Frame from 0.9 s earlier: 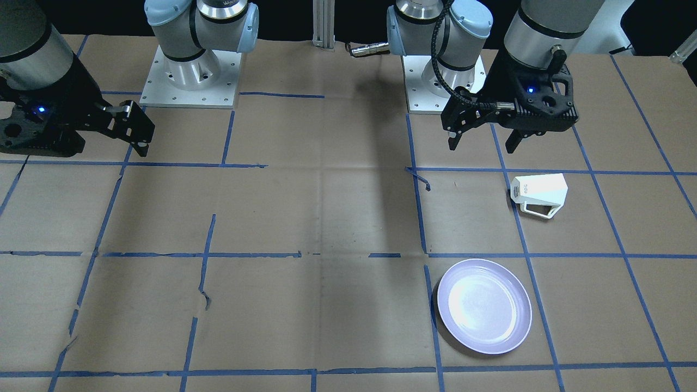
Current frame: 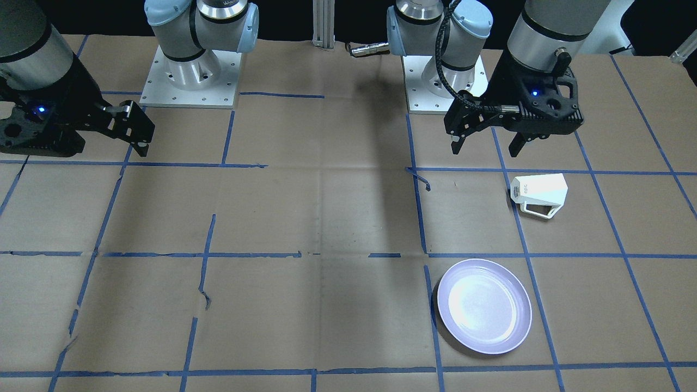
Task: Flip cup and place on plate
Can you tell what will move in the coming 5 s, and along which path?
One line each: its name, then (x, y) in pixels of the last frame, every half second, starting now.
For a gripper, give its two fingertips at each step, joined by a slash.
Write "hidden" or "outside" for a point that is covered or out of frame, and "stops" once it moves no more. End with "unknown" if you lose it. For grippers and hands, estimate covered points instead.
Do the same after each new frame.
white faceted cup: (539, 193) (539, 193) (539, 193) (539, 193) (539, 193) (539, 193) (544, 194) (550, 195) (556, 196) (570, 197) (573, 204)
robot's left gripper: (509, 153)/(456, 150) (560, 161)/(508, 162) (652, 162)/(599, 160) (672, 173)/(631, 162) (632, 184)/(605, 166) (599, 189)/(581, 170) (569, 188)/(562, 170) (549, 187)/(546, 172) (550, 180)/(550, 177) (573, 176)/(572, 175) (564, 182)/(563, 181)

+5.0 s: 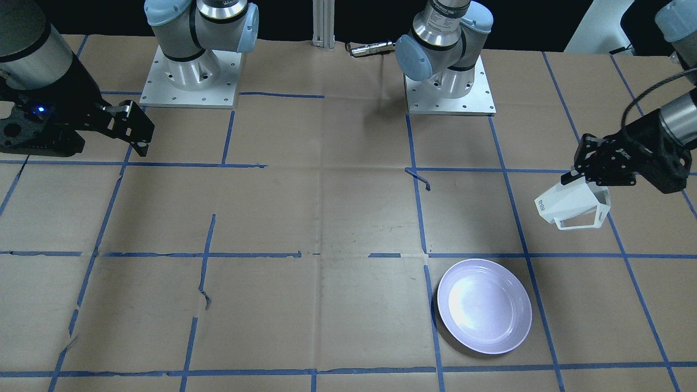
white faceted cup: (573, 204) (542, 237) (511, 271) (503, 283) (497, 293) stops
robot's left gripper: (564, 182)/(563, 181) (529, 217)/(527, 216) (496, 249)/(495, 248) (487, 270)/(485, 269) (482, 279)/(480, 277) (496, 282)/(468, 263) (501, 258)/(455, 237) (486, 195)/(431, 183) (494, 143)/(438, 138) (515, 133)/(462, 134) (520, 138)/(467, 139)

